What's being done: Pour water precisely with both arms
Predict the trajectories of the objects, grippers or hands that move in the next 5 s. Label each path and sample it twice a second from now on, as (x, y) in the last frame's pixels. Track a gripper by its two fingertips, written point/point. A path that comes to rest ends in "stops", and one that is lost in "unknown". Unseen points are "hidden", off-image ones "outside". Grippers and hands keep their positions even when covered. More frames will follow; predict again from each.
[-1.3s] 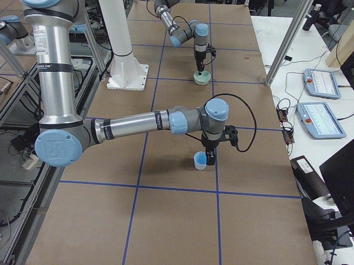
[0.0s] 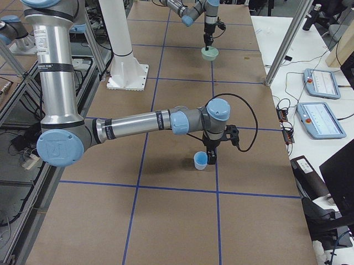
light green bowl: (210, 54) (201, 43) (193, 32) (189, 30) stops
robot's left gripper: (207, 51)/(207, 51) (199, 32)/(199, 32) (191, 27)/(191, 28) (188, 27)/(188, 27) (189, 23)/(190, 26) (195, 18)/(196, 22) (207, 4)/(207, 9) outside/(205, 2) outside/(200, 0) outside outside
robot's right gripper: (207, 146)/(209, 163) (205, 147)/(208, 163) (204, 148)/(207, 165) (204, 150)/(206, 167) (203, 152)/(207, 169) (201, 159)/(205, 177) (203, 160)/(206, 178) (204, 159)/(206, 177) (203, 157)/(205, 176) (200, 158)/(202, 176) (196, 161)/(197, 180)

